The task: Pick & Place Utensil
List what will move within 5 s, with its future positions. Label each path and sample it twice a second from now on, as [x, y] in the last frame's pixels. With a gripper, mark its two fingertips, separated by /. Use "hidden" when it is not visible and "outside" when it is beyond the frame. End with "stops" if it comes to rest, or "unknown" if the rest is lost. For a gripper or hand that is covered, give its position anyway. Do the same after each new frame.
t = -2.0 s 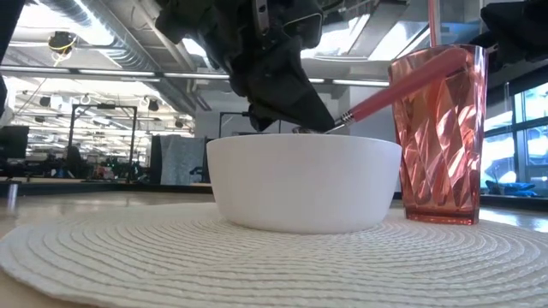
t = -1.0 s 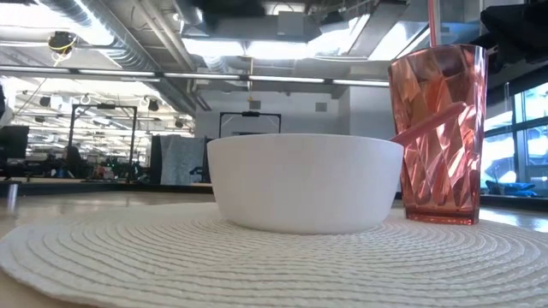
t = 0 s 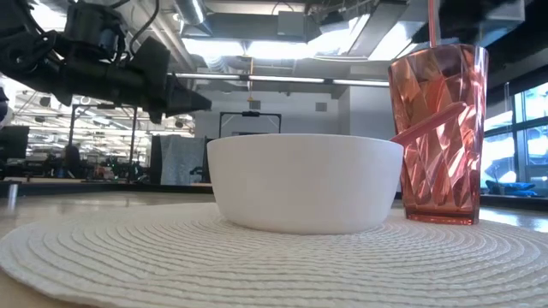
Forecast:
robot's right gripper: [409, 47]/[409, 47] [325, 67]/[325, 67] [298, 139]/[299, 140] [305, 168]/[310, 170] [315, 188]/[324, 191] [320, 197]/[330, 200] [321, 202]/[324, 203] [298, 188]/[298, 188] [284, 166]/[285, 166] [287, 169]/[289, 172] [279, 181]/[278, 182]

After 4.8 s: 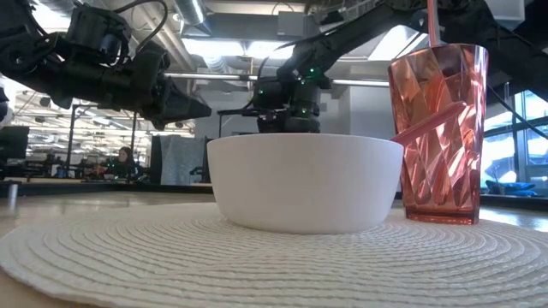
orange-handled utensil: hidden hidden hidden hidden hidden [281, 116] [312, 133] [321, 146] [310, 149] hidden hidden
red faceted tumbler with straw: [439, 133] [439, 133] [439, 133] [439, 133] [439, 133] [439, 133] [453, 132] [453, 132] [444, 134] stops
robot's left gripper: [212, 112]/[212, 112] [211, 115]/[211, 115] [210, 117]/[210, 117] [210, 117]/[210, 117] [209, 122]/[209, 122] [205, 132]/[205, 132] stops
robot's right gripper: [289, 182]/[289, 184] [278, 181]/[279, 183] [279, 201]/[280, 201] [282, 207]/[282, 207] [281, 170]/[281, 170] [277, 126]/[277, 126] [302, 135]/[301, 135] [299, 159]/[298, 159] [288, 162]/[280, 159] [249, 117]/[235, 110] outside

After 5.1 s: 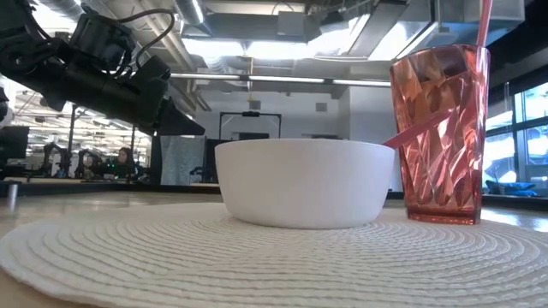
robot's left gripper: [205, 132]/[205, 132] [210, 118]/[210, 118] [212, 78]/[212, 78] [159, 62]/[159, 62] [146, 69]/[146, 69] [149, 80]/[149, 80] [149, 73]/[148, 73] [145, 65]/[145, 65] [149, 75]/[149, 75] stops
robot's right gripper: outside outside [379, 11]/[378, 11] [417, 18]/[417, 19] [420, 43]/[420, 43] [430, 35]/[430, 36] [430, 61]/[430, 61] [437, 60]/[437, 60] [425, 77]/[425, 77] [426, 68]/[424, 71] [426, 69]/[424, 71]

